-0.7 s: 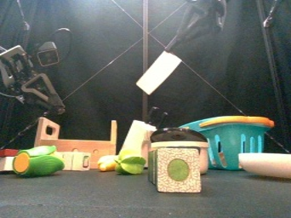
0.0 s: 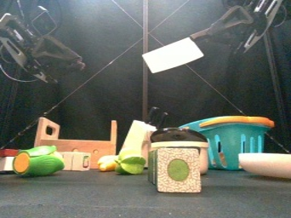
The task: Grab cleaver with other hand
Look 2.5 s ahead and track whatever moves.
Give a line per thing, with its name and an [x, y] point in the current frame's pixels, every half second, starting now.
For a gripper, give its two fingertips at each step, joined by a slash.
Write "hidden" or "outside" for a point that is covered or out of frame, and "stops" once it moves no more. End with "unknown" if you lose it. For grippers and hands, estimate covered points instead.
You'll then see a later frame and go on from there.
toy cleaver with white blade: [179, 51] [179, 50] [179, 51] [179, 53] [179, 56] [178, 58]
left gripper: [85, 65]/[82, 69] [135, 68]/[135, 81] [149, 59]/[149, 72] [154, 62]/[151, 70] [154, 65]/[151, 68] [152, 66]/[150, 69]
right gripper: [207, 31]/[210, 35] [207, 30]/[210, 35] [207, 31]/[210, 35] [207, 34]/[210, 38] [206, 37]/[209, 41] [206, 40]/[209, 43]

